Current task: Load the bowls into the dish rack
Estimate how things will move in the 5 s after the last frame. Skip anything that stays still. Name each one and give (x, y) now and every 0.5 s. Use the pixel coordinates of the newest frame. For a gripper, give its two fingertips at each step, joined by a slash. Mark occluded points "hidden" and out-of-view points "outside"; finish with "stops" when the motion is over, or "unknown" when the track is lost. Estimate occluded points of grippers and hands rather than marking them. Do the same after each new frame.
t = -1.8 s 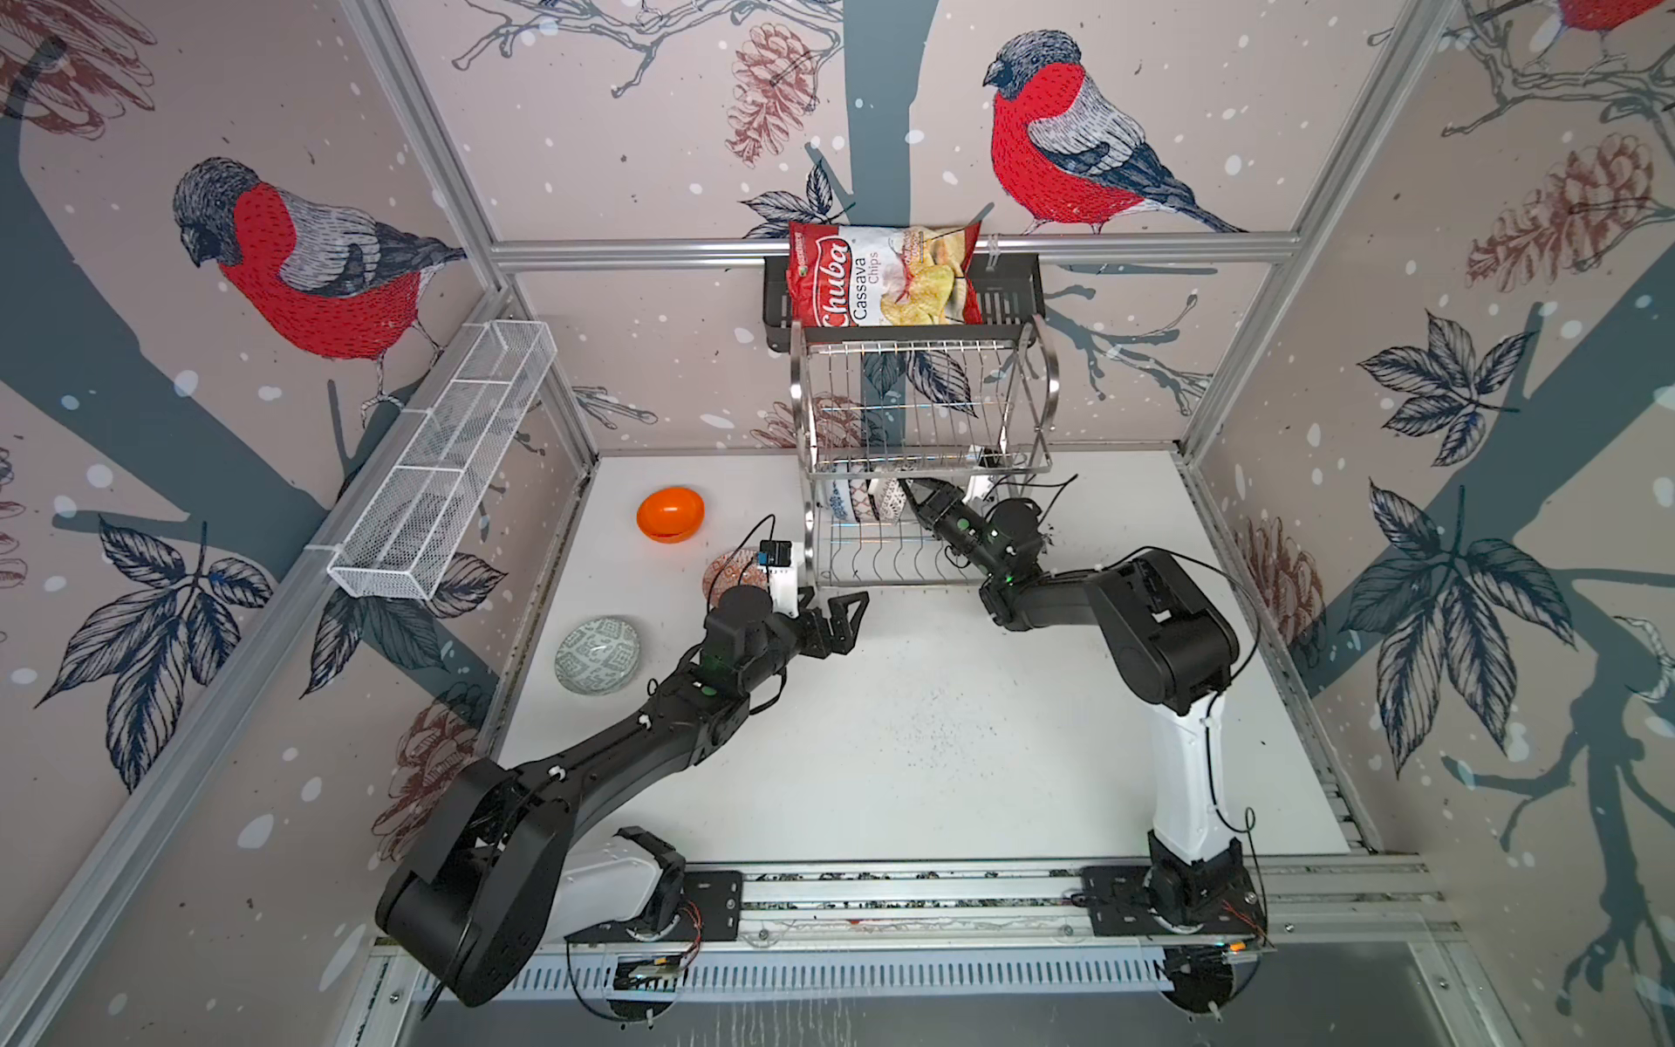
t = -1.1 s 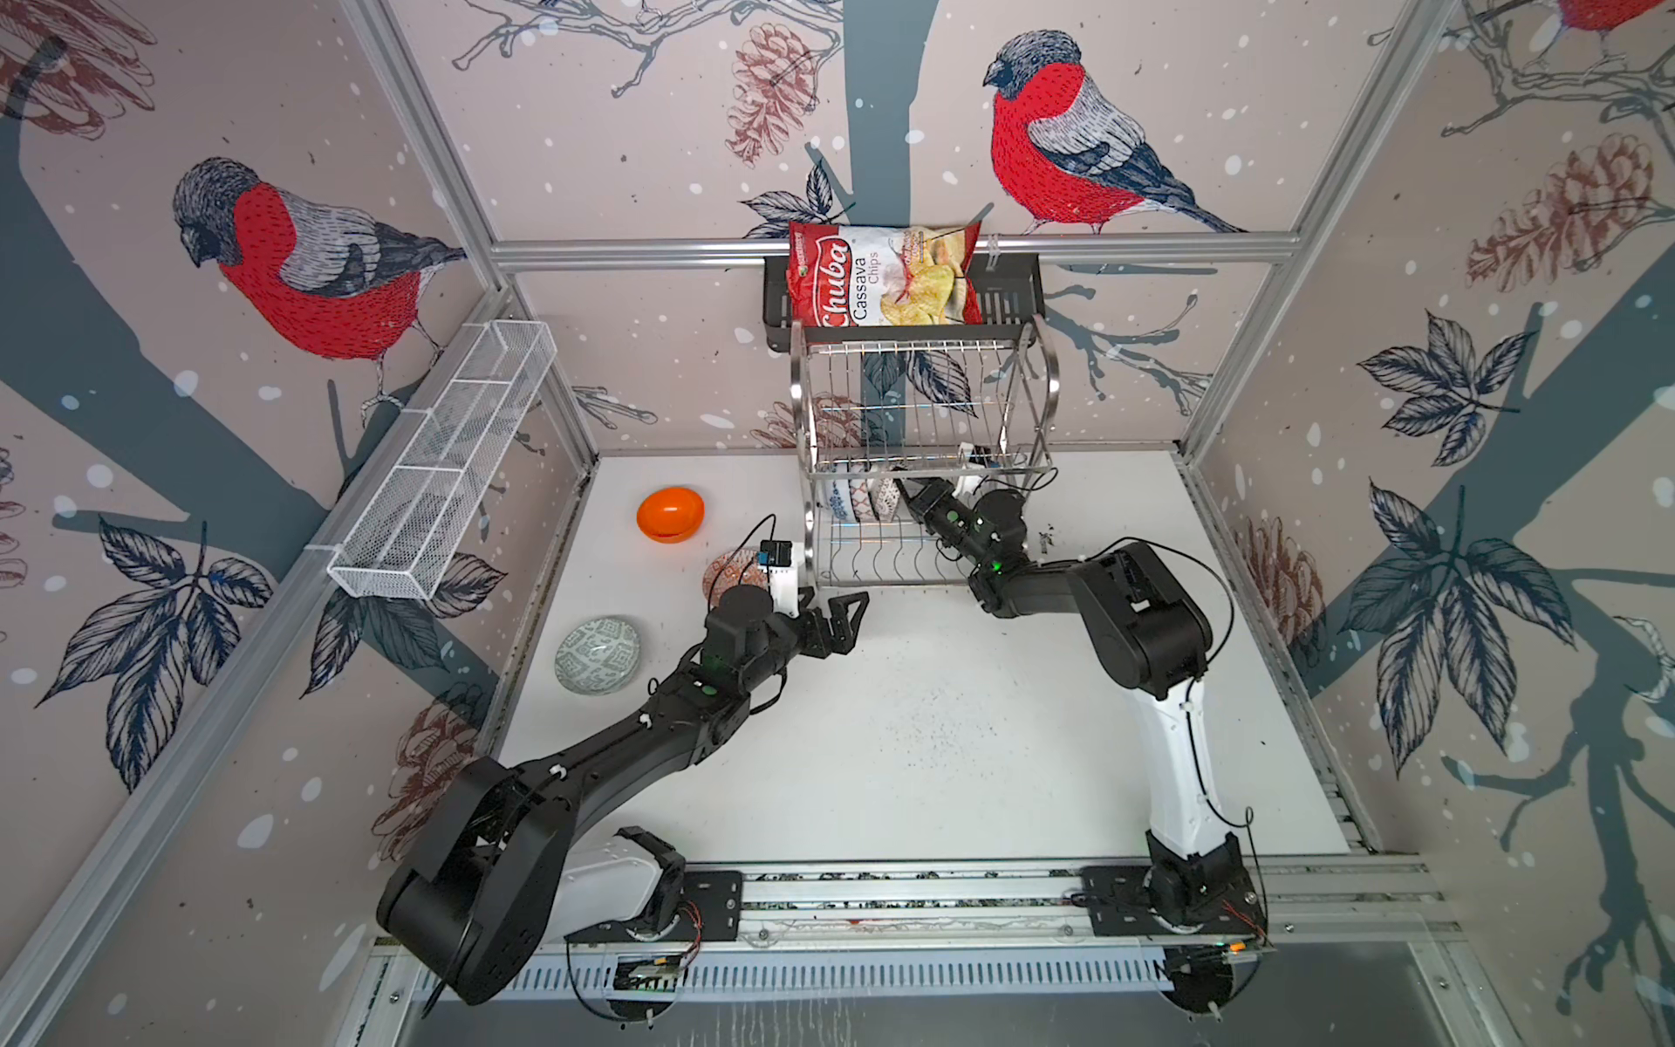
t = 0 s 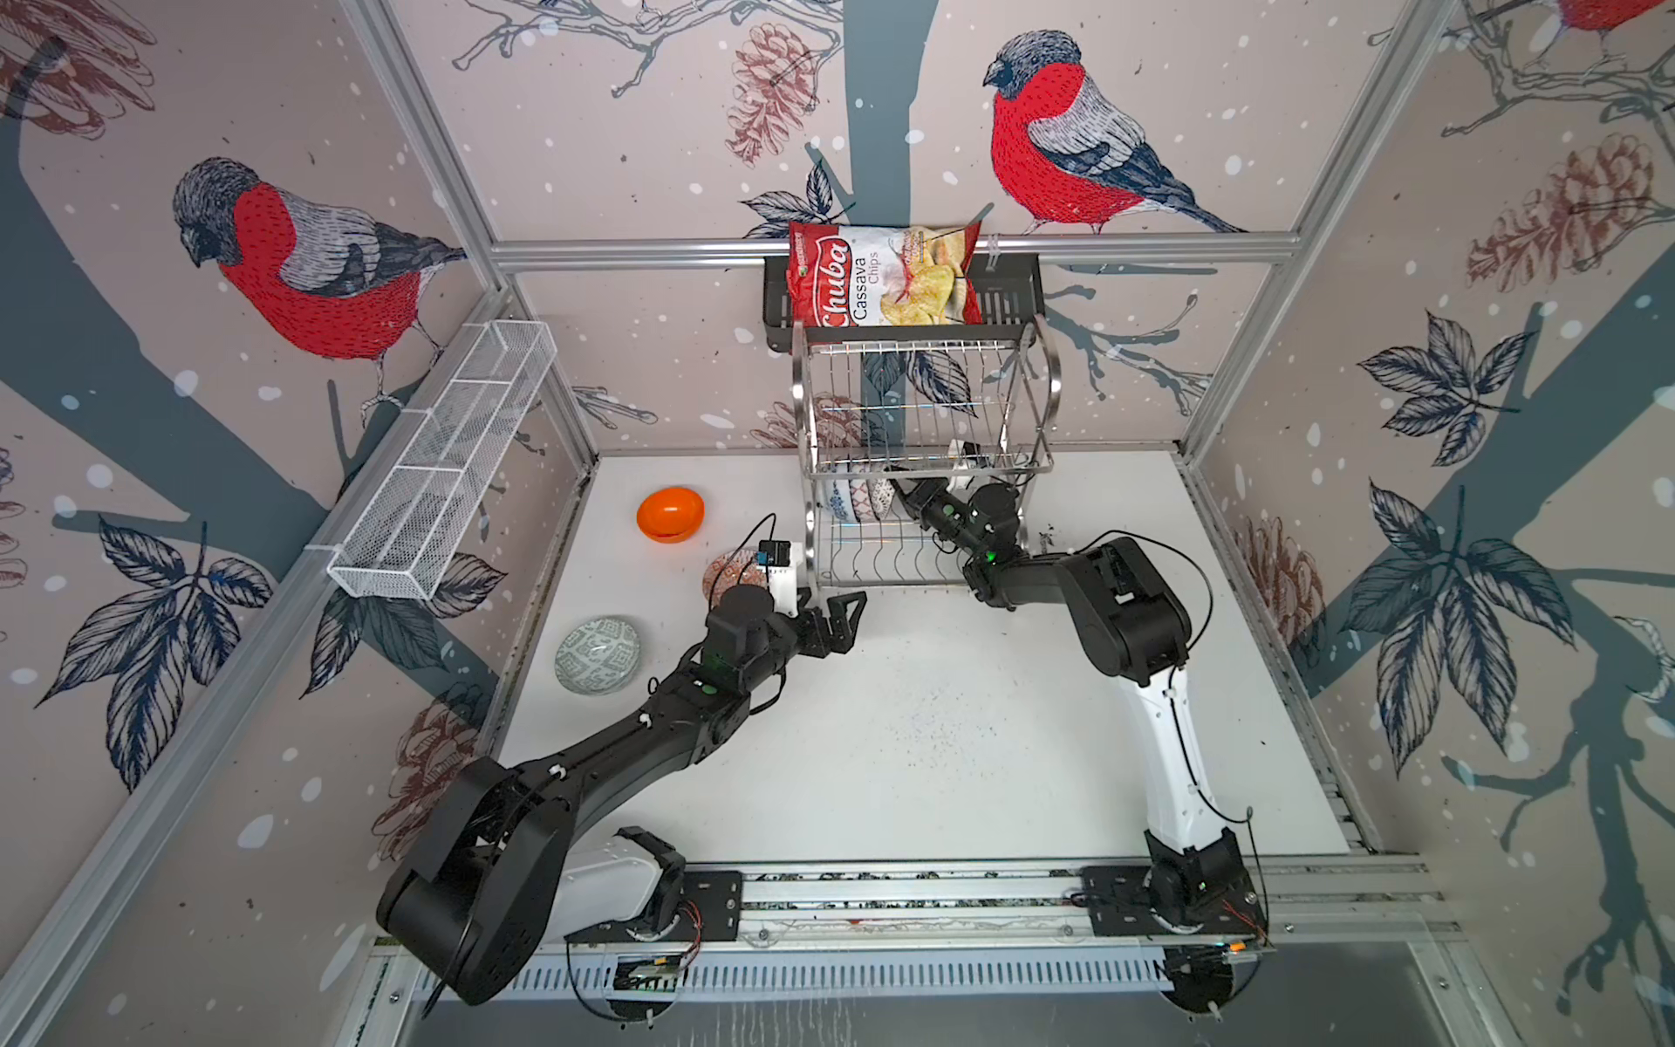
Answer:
robot's right gripper: (887, 468)/(887, 470) (889, 470)/(889, 472) (889, 471)/(890, 472) (888, 472)/(889, 474) (884, 474)/(887, 478) (883, 473)/(887, 478) (884, 475)/(889, 482) (891, 483)/(896, 490) (898, 491)/(904, 500) (905, 492)/(914, 506) (909, 496)/(925, 513)

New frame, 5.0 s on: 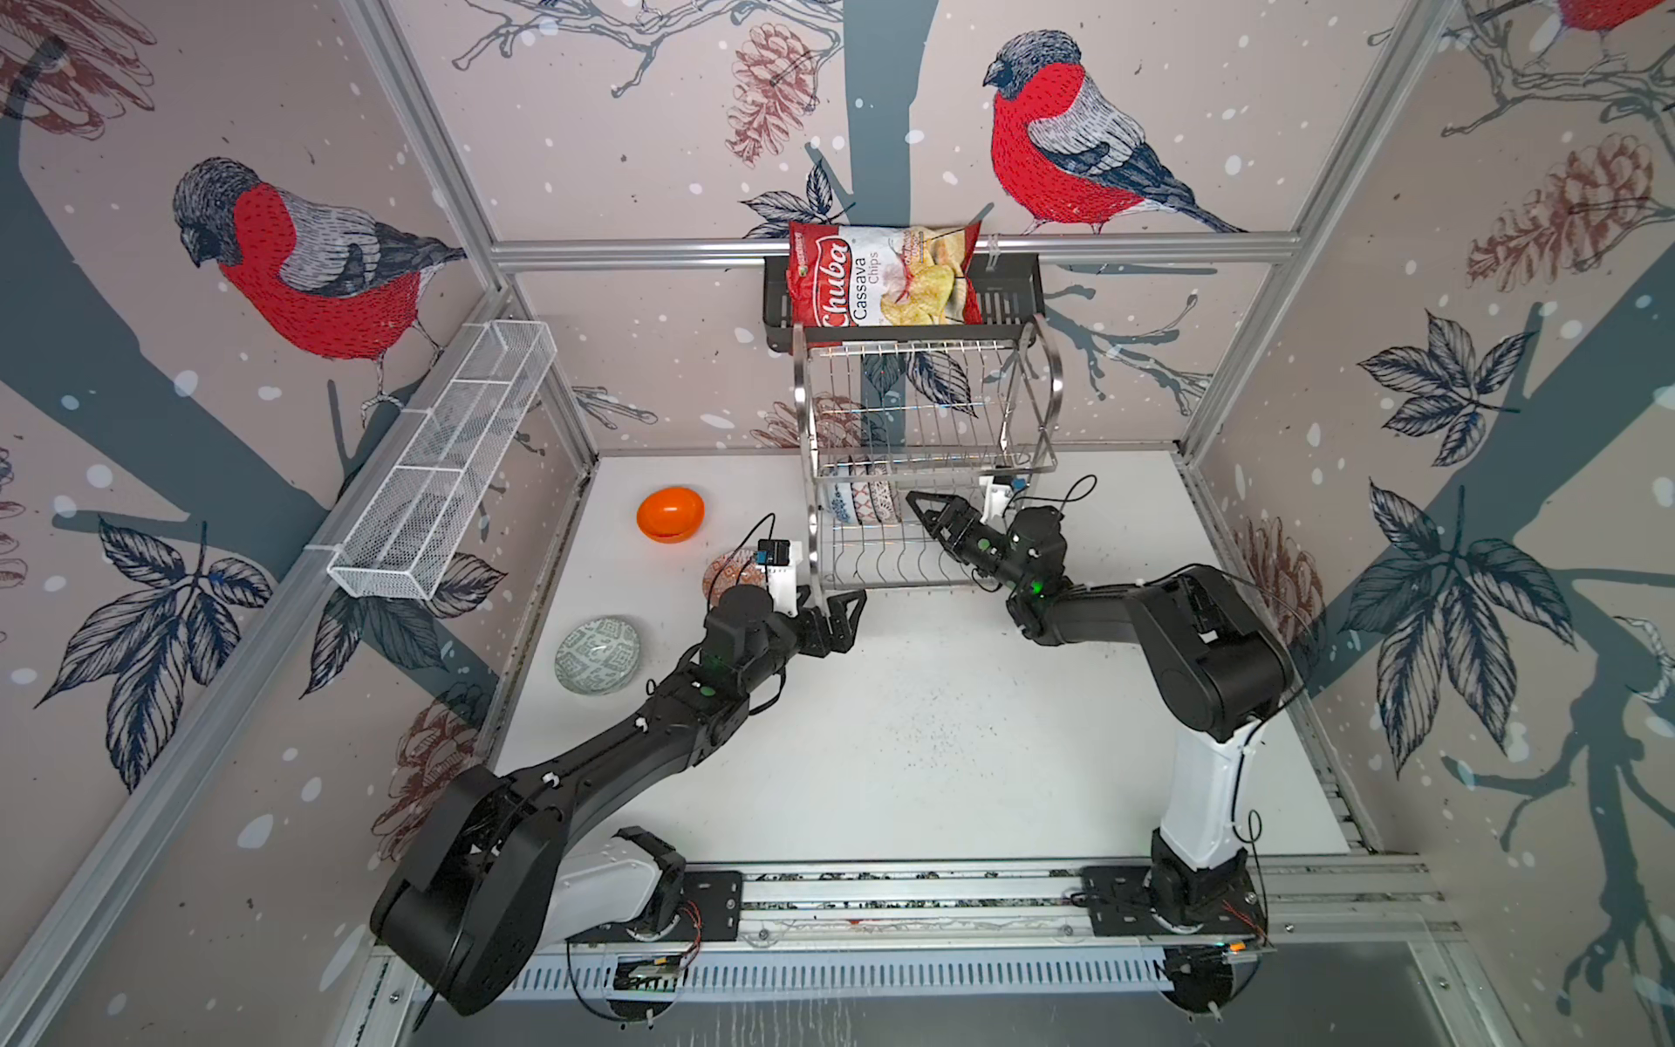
red and blue patterned bowl: (741, 578) (741, 578) (741, 578) (741, 578) (741, 578) (747, 583) (765, 604) (828, 639) (888, 657) (898, 651) (908, 645)
robot's left gripper: (811, 588)/(864, 595) (755, 597)/(810, 584) (695, 630)/(741, 590) (696, 626)/(732, 588) (705, 621)/(729, 600) (718, 605)/(721, 603) (725, 624)/(728, 622) (802, 653)/(805, 652) (866, 660)/(870, 660) (877, 651)/(890, 650) (854, 629)/(900, 626)
robot's right gripper: (909, 496)/(925, 513) (900, 513)/(930, 521) (888, 562)/(933, 553) (911, 563)/(957, 556) (916, 562)/(961, 556) (930, 555)/(973, 554) (939, 554)/(980, 556) (959, 548)/(1000, 557) (976, 544)/(1014, 558) stops

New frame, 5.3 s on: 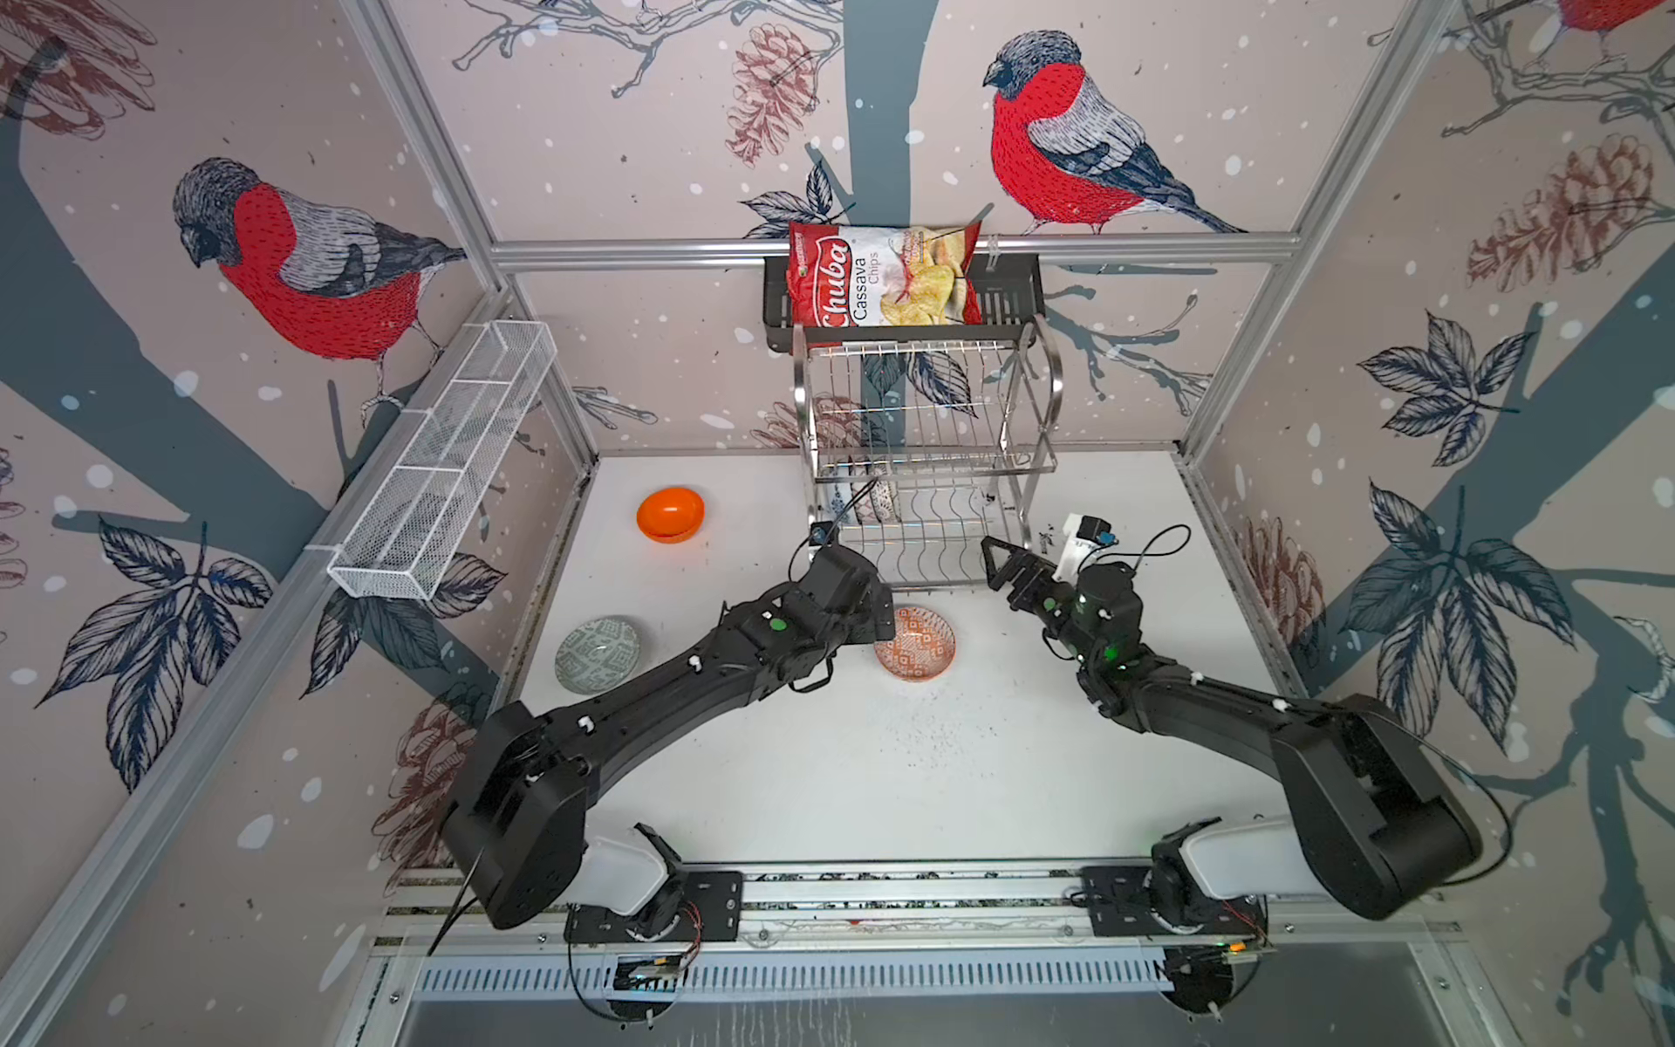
red and blue patterned bowl: (913, 641) (913, 641) (913, 641) (913, 640) (915, 637) (924, 626) (977, 573) (985, 554) (972, 549) (958, 547) (948, 549)
robot's left gripper: (821, 604)/(886, 600) (758, 610)/(820, 594) (741, 631)/(801, 613) (745, 636)/(803, 622) (747, 635)/(804, 622) (751, 637)/(808, 625) (771, 624)/(825, 617) (810, 591)/(864, 593) stops
robot's right gripper: (984, 541)/(1023, 559) (918, 566)/(971, 573) (857, 626)/(903, 617) (862, 640)/(885, 633) (878, 640)/(887, 637) (885, 631)/(890, 630) (952, 564)/(957, 564) (969, 542)/(973, 542) (957, 536)/(960, 536) (949, 536)/(951, 536) (943, 535)/(944, 536)

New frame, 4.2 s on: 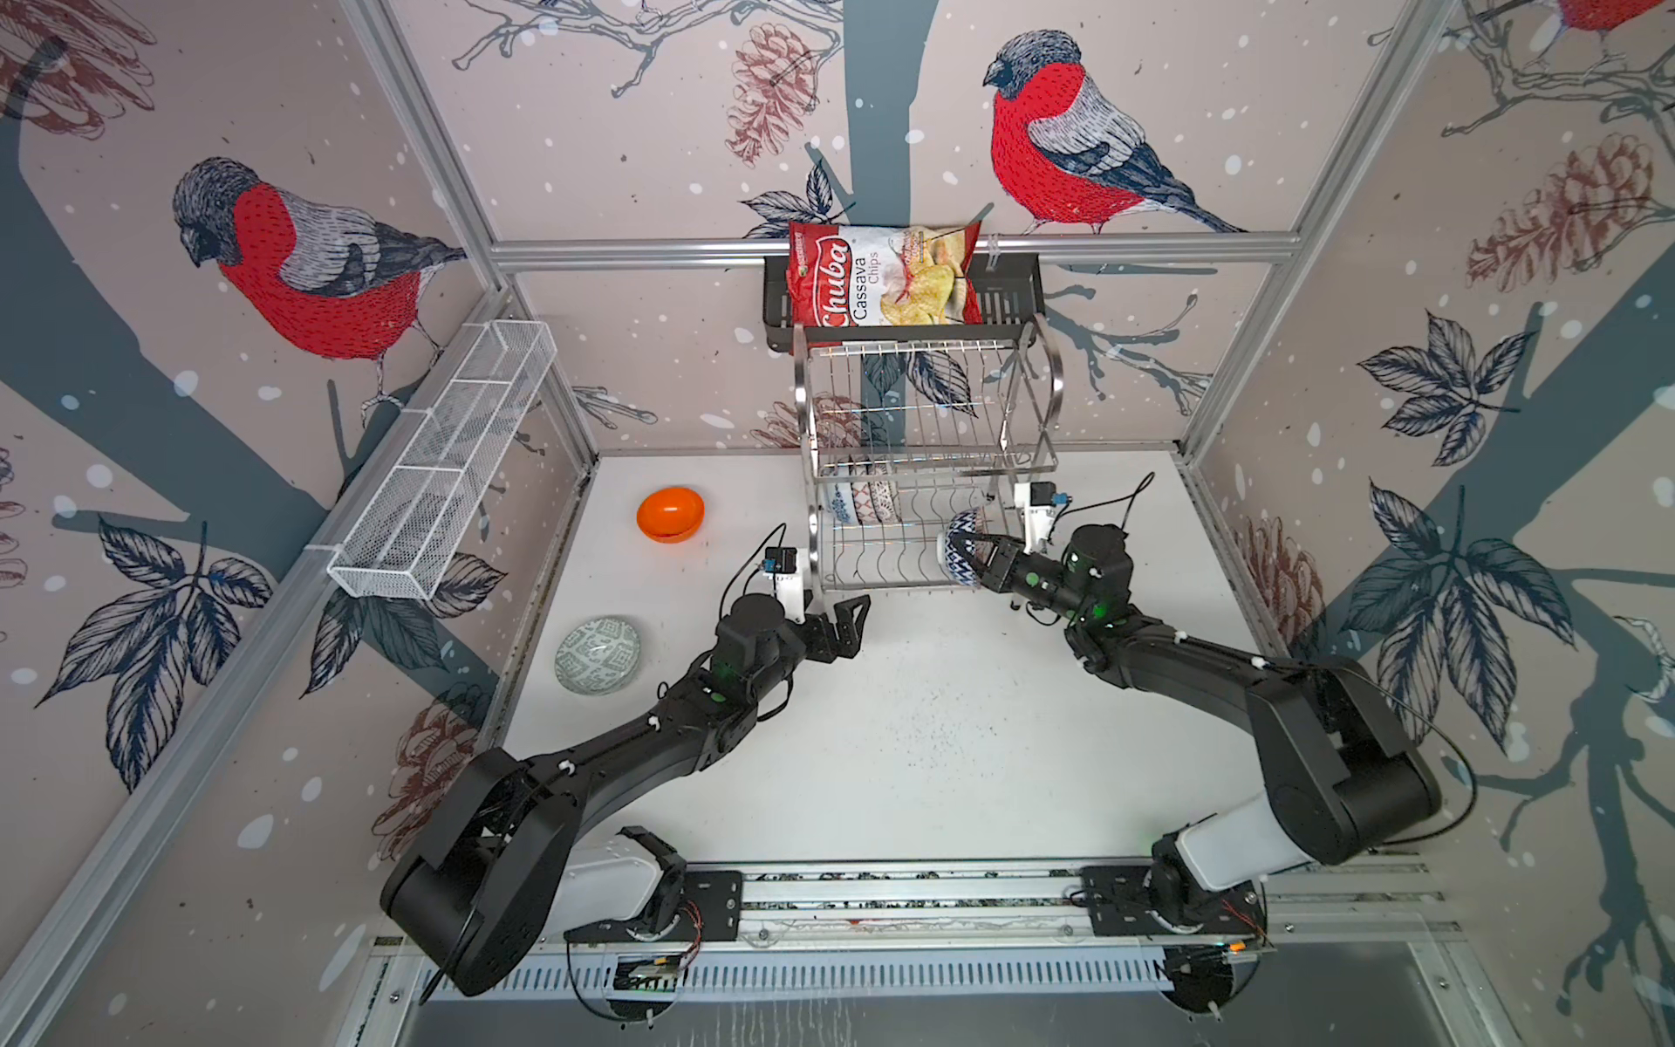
red and blue patterned bowl: (966, 547) (953, 547) (945, 550) (928, 539) (918, 526) (913, 513) (911, 508) (905, 505) (905, 506) (913, 509) (919, 509)
robot's right gripper: (953, 537)/(955, 537) (946, 536)/(948, 536) (941, 535)/(942, 536) (925, 524)/(926, 525) (917, 506)/(917, 507) (914, 490)/(915, 491) (910, 489)/(911, 490) (903, 483)/(904, 485) (902, 485)/(903, 486) (909, 495)/(910, 496) (916, 490)/(917, 491)

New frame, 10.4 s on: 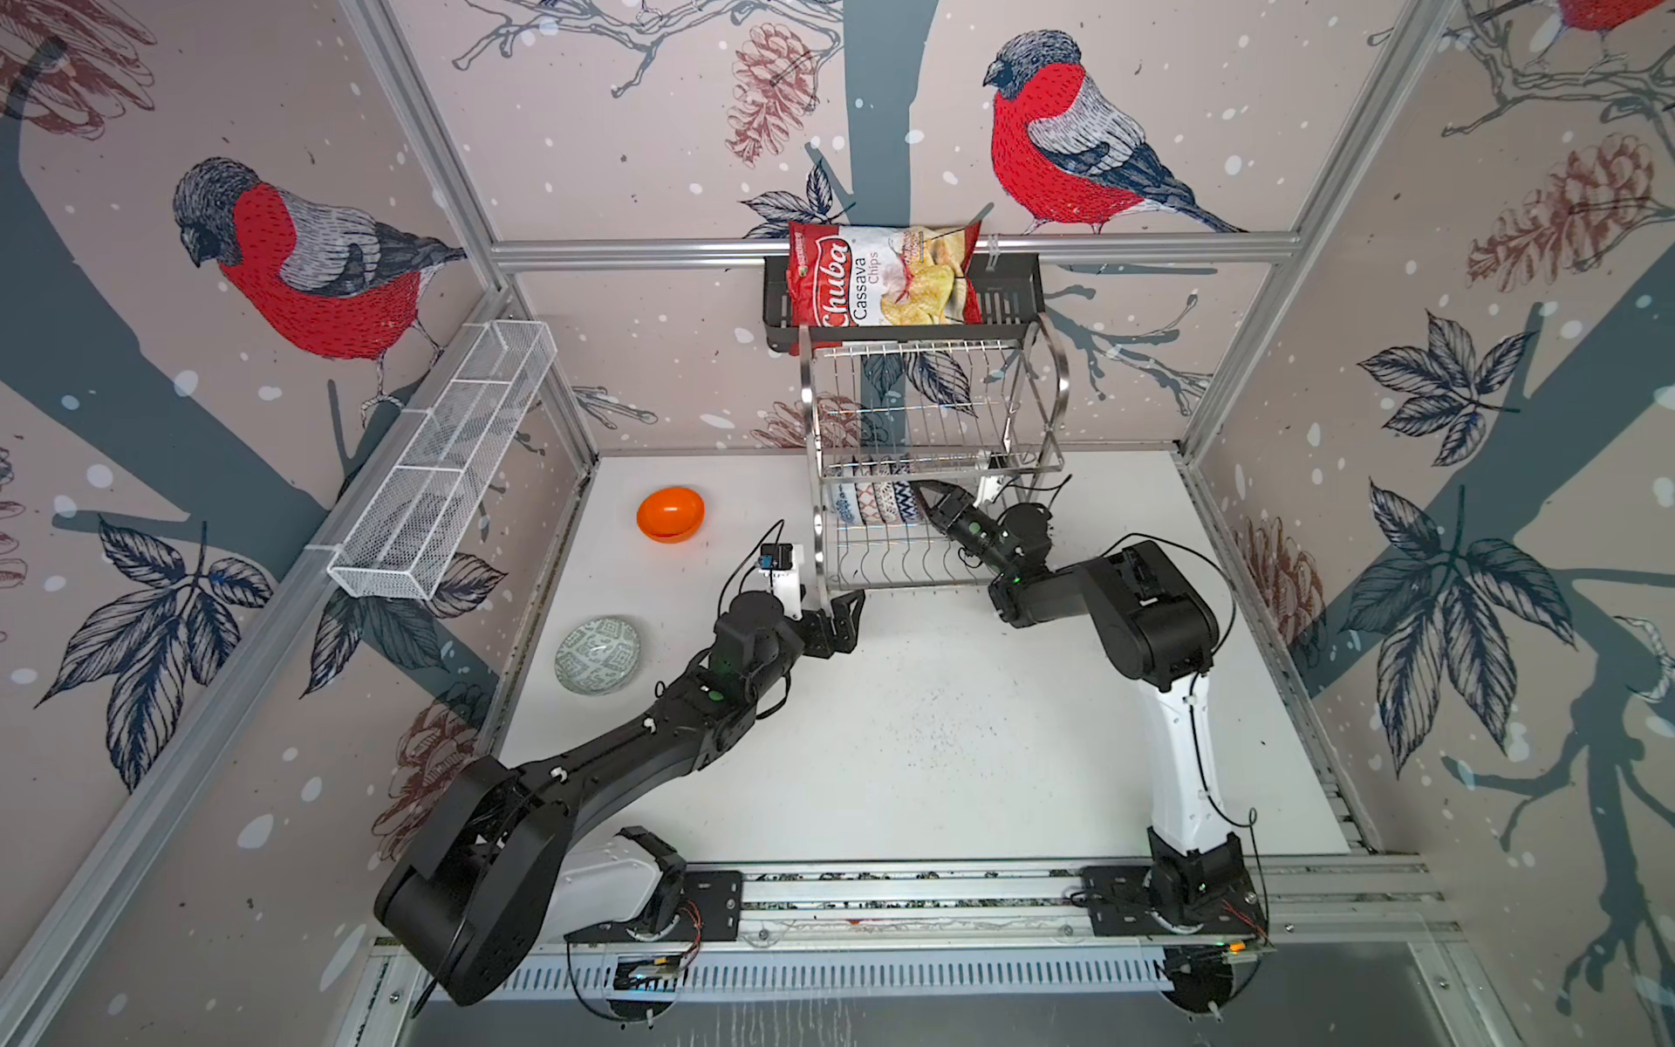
robot's left gripper: (805, 588)/(862, 594) (805, 588)/(862, 594) (805, 587)/(862, 593) (805, 587)/(862, 593) (802, 588)/(859, 593) (784, 590)/(842, 588) (780, 593)/(837, 589) (766, 578)/(820, 559) (704, 589)/(762, 560) (632, 608)/(698, 590) (622, 641)/(670, 632)
robot's right gripper: (910, 479)/(912, 482) (910, 478)/(912, 483) (900, 482)/(904, 490) (894, 488)/(900, 501) (885, 503)/(892, 516) (899, 520)/(906, 532) (931, 538)/(942, 547) (985, 529)/(1017, 538) (1042, 538)/(1075, 566) stops

